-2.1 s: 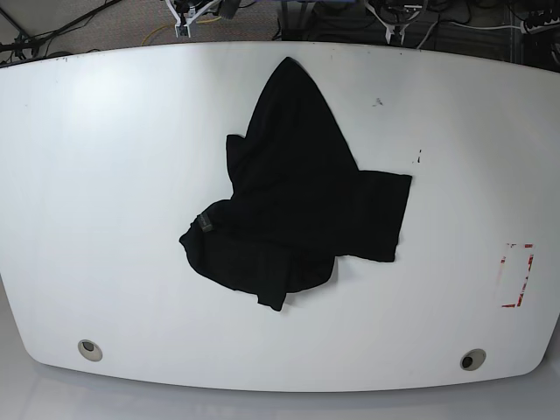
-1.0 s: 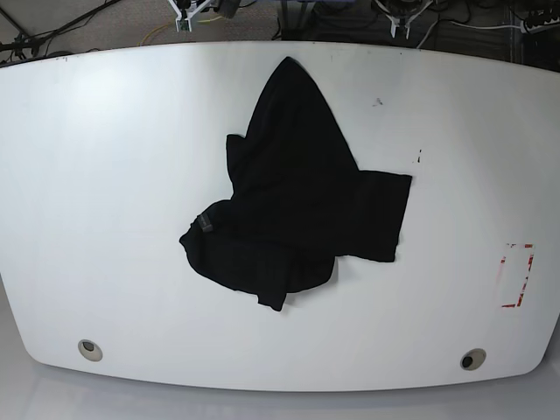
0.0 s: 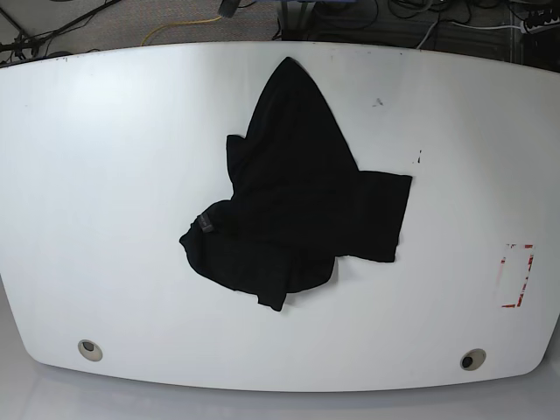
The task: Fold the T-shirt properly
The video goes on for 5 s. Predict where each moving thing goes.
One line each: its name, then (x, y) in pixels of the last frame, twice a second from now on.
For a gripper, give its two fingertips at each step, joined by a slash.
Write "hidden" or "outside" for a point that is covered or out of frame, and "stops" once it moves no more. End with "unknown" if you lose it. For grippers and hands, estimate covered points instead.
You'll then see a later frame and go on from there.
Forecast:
black T-shirt: (296, 200) (296, 200) (296, 200) (296, 200) (296, 200) (296, 200) (295, 200) (291, 201) (284, 201) stops
robot's left gripper: outside outside (456, 26)/(429, 21) (426, 48)/(385, 39) (430, 70)/(389, 61) (429, 74)/(388, 66) (426, 77)/(385, 66) (427, 84)/(385, 72) (413, 93)/(372, 80) (341, 99)/(304, 80) (321, 112)/(287, 91)
robot's right gripper: outside outside (182, 33)/(165, 35) (190, 93)/(169, 97) (231, 155)/(200, 169) (261, 184)/(237, 209) (268, 201)/(247, 225) (265, 209)/(244, 232) (255, 219)/(254, 221) (260, 244)/(258, 246) (259, 247)/(257, 249)

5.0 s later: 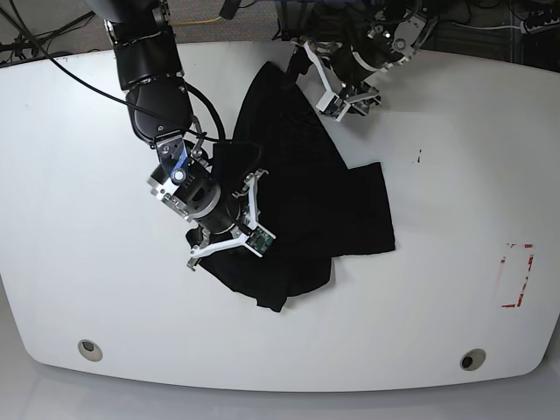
black T-shirt: (285, 199) (285, 199) (287, 201) (304, 214) (327, 226) (347, 272) (348, 305) (338, 309) (326, 260) (318, 206) (326, 182)
robot's left gripper: (321, 112)/(287, 91) (301, 120)/(271, 92) (265, 109)/(260, 102) (340, 146)/(339, 145) (449, 173)/(448, 172) (520, 256)/(519, 255) outside (558, 296)/(556, 296) (500, 192)/(498, 192) (504, 132)/(503, 131) (507, 100)/(503, 97)
robot's right gripper: (259, 247)/(257, 249) (259, 244)/(258, 246) (260, 244)/(258, 245) (245, 254)/(243, 255) (232, 309)/(231, 311) (216, 392)/(214, 394) outside (164, 380)/(163, 381) (172, 238)/(170, 239) (168, 157)/(166, 157) (210, 110)/(174, 118)

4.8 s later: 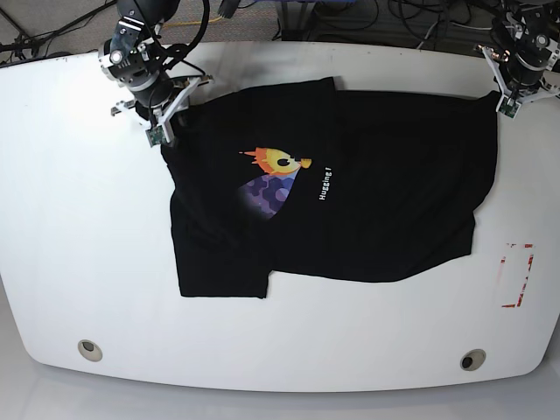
black T-shirt: (326, 184) (326, 180) (326, 180) (326, 180) (326, 180) (326, 180) (326, 179) (326, 179) (324, 179) (324, 178) (338, 193)
robot's left gripper: (510, 107)/(508, 106) (510, 105)/(487, 92) (504, 139)/(480, 129) (506, 151)/(482, 141) (491, 132)/(468, 123) (513, 168)/(489, 162) (525, 228)/(490, 233) (493, 243)/(463, 252) (481, 250)/(453, 262) (466, 253)/(465, 253) (494, 257)/(493, 258)
robot's right gripper: (185, 126)/(176, 128) (214, 119)/(178, 129) (190, 193)/(157, 199) (171, 226)/(146, 220) (205, 231)/(186, 225) (205, 222)/(199, 221) (203, 223)/(197, 221) (200, 222)/(194, 221) (196, 221)/(189, 220) (196, 221)/(189, 220) (179, 235)/(177, 235)

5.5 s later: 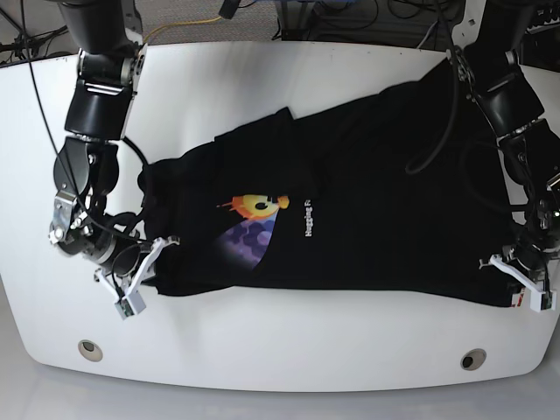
black T-shirt: (352, 207) (357, 325) (345, 355) (329, 308) (315, 249) (308, 213) (309, 206) stops
robot's left gripper: (514, 297)/(513, 297) outside outside (512, 273)/(510, 273) (504, 201)/(503, 201) (508, 180)/(507, 180) (505, 178)/(504, 177) (502, 167)/(502, 166) (502, 169)/(501, 169) (501, 190)/(501, 190) (518, 197)/(487, 193)
robot's right gripper: (173, 286)/(172, 286) (151, 402)/(150, 402) outside (158, 274)/(157, 275) (166, 194)/(165, 195) (164, 147)/(138, 164) (132, 144)/(99, 154) (159, 129)/(129, 130) (154, 121)/(128, 123) (153, 130)/(125, 133) (146, 132)/(120, 132)

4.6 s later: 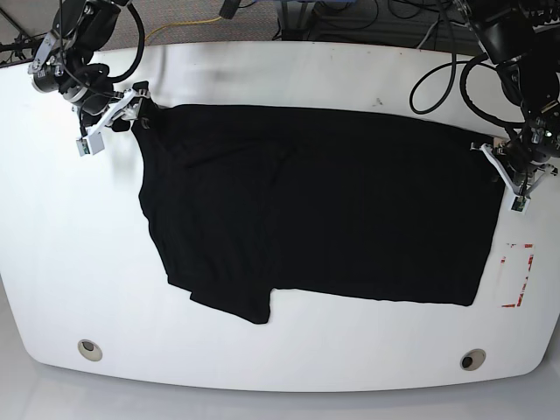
black T-shirt: (310, 206) (310, 206) (314, 199) (321, 187) (327, 175) (324, 168) (326, 166) (321, 159) (314, 151) (304, 145) (300, 143)
robot's left gripper: (500, 189)/(496, 188) (526, 207)/(495, 204) (520, 175)/(490, 173) (500, 169)/(498, 169) (502, 124)/(500, 123) (502, 107)/(485, 103) (518, 117)/(500, 112) (534, 132)/(515, 129) (523, 138)/(504, 134) (522, 175)/(491, 169) (518, 219)/(488, 222)
robot's right gripper: (154, 129)/(127, 131) (143, 128)/(116, 128) (144, 125)/(116, 127) (147, 127)/(141, 128) (125, 101)/(124, 101) (124, 88)/(106, 90) (150, 116)/(129, 117) (153, 116)/(151, 116) (133, 81)/(131, 81) (130, 106)/(97, 107) (125, 176)/(99, 175)

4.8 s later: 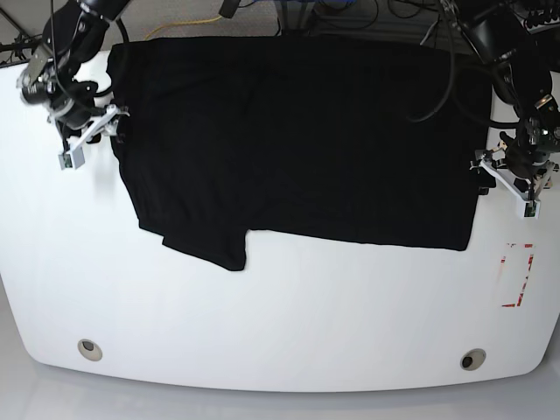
black T-shirt: (300, 143) (300, 143) (300, 143) (300, 143) (300, 142) (298, 142) (292, 162) (293, 148) (297, 133) (301, 122) (301, 122)
robot's left gripper: (518, 203)/(487, 203) (518, 230)/(489, 236) (512, 231)/(483, 237) (501, 233)/(473, 242) (480, 247)/(453, 256) (457, 252)/(456, 252) (464, 282)/(463, 282) (473, 247)/(471, 247) (470, 208)/(468, 208) (480, 194)/(466, 191) (490, 211)/(461, 203)
robot's right gripper: (126, 146)/(100, 146) (126, 214)/(101, 213) (154, 236)/(132, 232) (173, 233)/(167, 232) (169, 231)/(169, 231) (161, 229)/(160, 229) (133, 250)/(132, 250) (118, 219)/(117, 219) (137, 156)/(136, 156) (154, 124)/(123, 132) (140, 172)/(107, 175)

